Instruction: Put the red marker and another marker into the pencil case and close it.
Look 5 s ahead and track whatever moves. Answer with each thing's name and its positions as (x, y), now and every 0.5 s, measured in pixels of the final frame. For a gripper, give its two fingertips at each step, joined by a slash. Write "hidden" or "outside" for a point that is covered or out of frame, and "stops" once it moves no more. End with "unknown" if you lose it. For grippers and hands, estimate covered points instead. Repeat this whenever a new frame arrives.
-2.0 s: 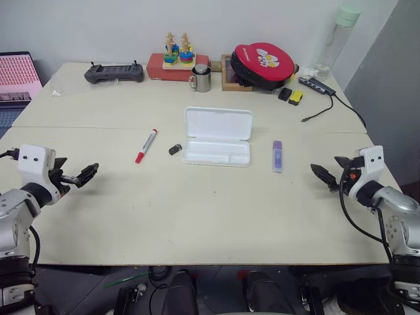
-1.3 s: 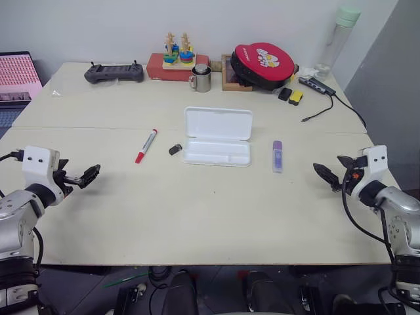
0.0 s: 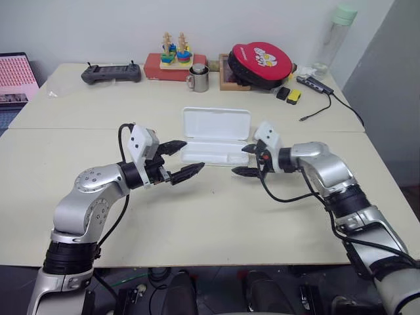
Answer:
white hinged pencil case: (217, 136) (221, 135) (220, 139) (212, 162) stops
red and white marker: hidden hidden (146, 146) (146, 146) (146, 146) (146, 146) (144, 144) (191, 149) (215, 166) (213, 173) (213, 173)
left gripper: (187, 142)/(205, 163) (185, 144)/(203, 164) (180, 145)/(198, 165) (158, 147)/(179, 163) (122, 144)/(146, 150) (133, 150)/(152, 154) (140, 152)/(144, 153) (179, 150)/(182, 155) (202, 161)/(203, 170) (210, 157)/(211, 173) (233, 130)/(241, 158)
right gripper: (241, 150)/(231, 170) (234, 157)/(229, 168) (229, 166)/(226, 171) (227, 183)/(224, 191) (222, 158)/(218, 181) (224, 137)/(213, 163) (232, 129)/(219, 153) (261, 122)/(246, 145) (280, 124)/(263, 146) (279, 136)/(261, 155) (283, 147)/(263, 158)

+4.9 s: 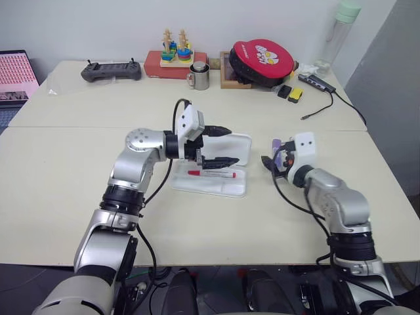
purple highlighter marker: (278, 156) (278, 155) (276, 112) (207, 149) (196, 175) (199, 180) (200, 182) (201, 182) (202, 182) hidden hidden
small dark eraser: hidden hidden hidden (171, 148) (174, 148) (175, 148) (177, 148) (177, 147) (178, 147) (195, 158) (218, 171)
left gripper: (232, 132)/(239, 159) (237, 124)/(250, 151) (211, 124)/(225, 149) (149, 154)/(165, 176) (138, 160)/(155, 181) (145, 154)/(163, 172) (153, 147)/(171, 161) (165, 146)/(178, 156) (175, 145)/(181, 151) (194, 156)/(198, 161) (217, 169)/(220, 173)
right gripper: (283, 144)/(261, 157) (283, 157)/(271, 162) (284, 123)/(275, 125) (219, 150)/(214, 159) (206, 171)/(202, 183) (207, 150)/(197, 169) (206, 121)/(190, 147) (211, 115)/(193, 141) (217, 111)/(198, 136) (230, 123)/(213, 149) (248, 139)/(232, 164)

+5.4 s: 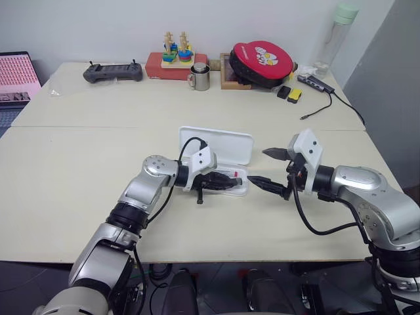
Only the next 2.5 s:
white hinged pencil case: (213, 161) (213, 161) (209, 161) (209, 166) (210, 172) (211, 177)
left gripper: (235, 179)/(238, 184) (234, 179)/(237, 191) (195, 137)/(208, 155) (181, 131)/(197, 149) (176, 136)/(192, 154) (171, 140)/(187, 159)
right gripper: (262, 152)/(247, 177) (263, 149)/(247, 174) (249, 113)/(236, 129) (239, 123)/(230, 134) (230, 148)/(225, 155) (222, 173)/(220, 176)

